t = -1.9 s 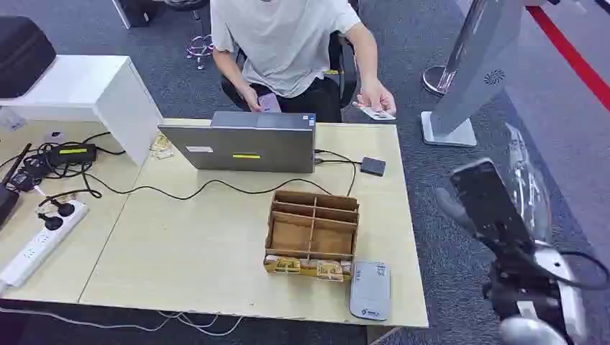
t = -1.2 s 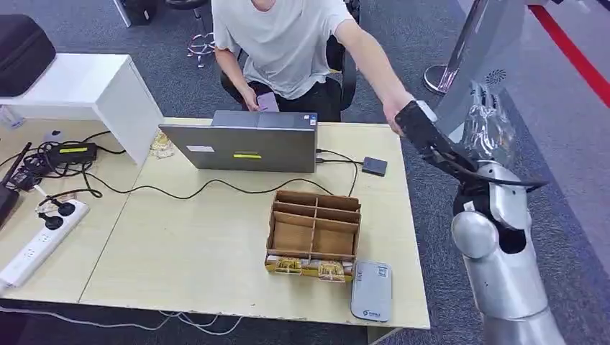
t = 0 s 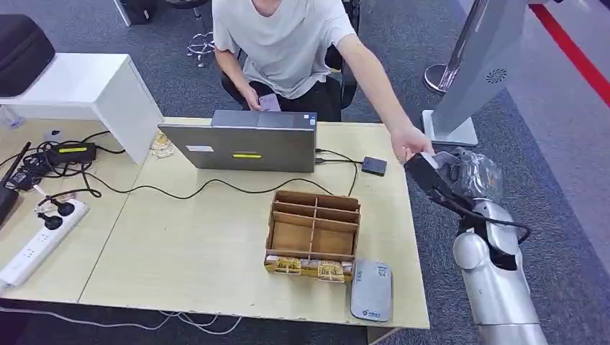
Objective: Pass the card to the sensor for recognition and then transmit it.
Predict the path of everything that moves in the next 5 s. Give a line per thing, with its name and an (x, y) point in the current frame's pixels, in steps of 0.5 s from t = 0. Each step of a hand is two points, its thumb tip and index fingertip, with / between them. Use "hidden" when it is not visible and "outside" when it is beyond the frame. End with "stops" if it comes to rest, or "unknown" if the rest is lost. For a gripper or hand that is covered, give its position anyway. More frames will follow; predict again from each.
white ID card: (434, 159) (429, 179) (434, 205) (443, 239) (429, 265) (411, 274) (396, 283) (388, 291) (392, 270) (412, 216) (401, 164)
dark smartphone: (270, 107) (273, 103) (279, 94) (285, 81) (288, 78) (286, 79) (283, 80) (278, 83) (274, 90) (270, 93) (269, 94)
robot hand: (439, 164)/(443, 152) (439, 184)/(442, 174) (446, 210)/(448, 201) (454, 244)/(453, 235) (440, 269)/(437, 260) (422, 278)/(418, 270) (407, 287)/(403, 279) (397, 294)/(393, 286) (399, 274)/(395, 266) (410, 222)/(407, 213) (405, 173)/(407, 164)
human hand on the left: (259, 107)/(262, 113) (265, 100)/(265, 109) (271, 89)/(270, 100) (279, 74)/(279, 87) (284, 70)/(283, 84) (281, 70)/(281, 84) (276, 72)/(277, 86) (271, 77)/(272, 90) (267, 84)/(267, 96) (264, 88)/(264, 98) (262, 90)/(263, 100)
human hand on the right: (426, 151)/(414, 158) (340, 116)/(335, 122) (291, 88)/(289, 95) (296, 74)/(293, 85) (299, 71)/(294, 84) (298, 73)/(293, 85) (301, 79)/(293, 88) (325, 89)/(316, 99) (357, 116)/(344, 125) (385, 138)/(375, 156) (389, 132)/(387, 145)

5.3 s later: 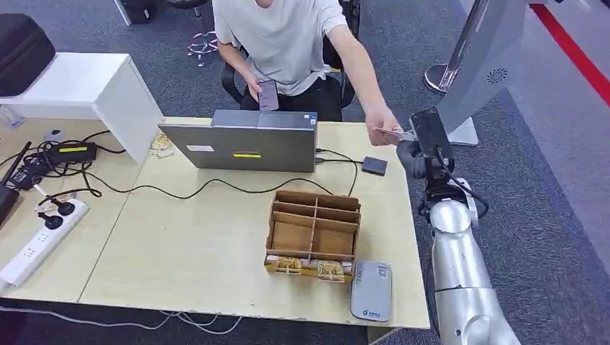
white ID card: (395, 133) (351, 129) stops
dark smartphone: (268, 95) (270, 93) (272, 91) (271, 93) (281, 95) (279, 90) (280, 89) (280, 88) (279, 85) hidden hidden
robot hand: (402, 144)/(407, 134) (363, 164)/(392, 121) (366, 204)/(407, 132) (392, 269)/(430, 210) (367, 303)/(388, 249) (350, 314)/(361, 259) (340, 313)/(343, 260) (337, 301)/(338, 252) (335, 295)/(337, 245) (328, 296)/(327, 246) (323, 296)/(321, 247)
human hand on the left: (261, 91)/(262, 101) (264, 88)/(264, 99) (266, 86)/(265, 97) (264, 88)/(264, 99) (275, 87)/(274, 99) (279, 78)/(271, 92) (280, 78)/(271, 91) (282, 78)/(270, 90) (279, 61)/(268, 70) (269, 0)/(263, 0) outside
human hand on the right: (392, 129)/(395, 138) (351, 121)/(360, 125) (347, 125)/(363, 132) (341, 110)/(354, 119) (294, 92)/(294, 102) (292, 88)/(291, 97) (292, 88)/(291, 96) (292, 88)/(290, 96) (293, 88)/(290, 95) (295, 91)/(293, 98) (295, 94)/(292, 103)

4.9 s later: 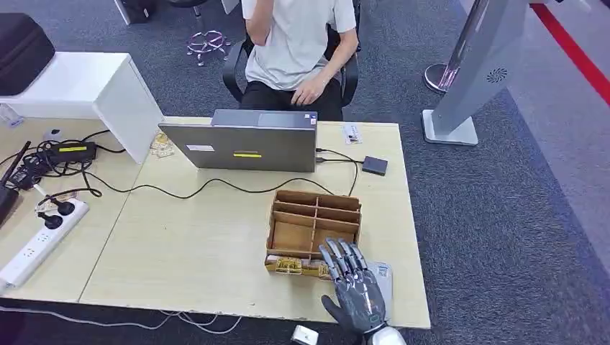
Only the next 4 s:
yellow card: (331, 271) (331, 271) hidden hidden hidden (354, 137) (376, 104) (350, 119) (296, 111)
dark smartphone: hidden hidden (265, 17) (267, 14) (266, 25) (260, 54) (258, 90) (256, 81) (257, 69)
robot hand: (323, 297)/(321, 246) (321, 290)/(318, 251) (325, 283)/(322, 273) (332, 265)/(332, 254) (340, 204)/(342, 193) (347, 143)/(350, 129) (370, 111)/(378, 92) (346, 124)/(367, 80) (340, 129)/(376, 82)
human hand on the left: outside outside (268, 22)/(283, 23) (271, 19)/(287, 22) (267, 24)/(284, 31) (258, 48)/(270, 59) (254, 83)/(251, 93) (253, 74)/(249, 85) (254, 63)/(252, 74)
human hand on the right: (295, 93)/(293, 103) (294, 96)/(290, 106) (292, 100)/(287, 110) (290, 100)/(285, 110) (296, 93)/(288, 105) (323, 88)/(316, 101) (367, 99)/(369, 109) (351, 113)/(357, 118) (298, 101)/(304, 112)

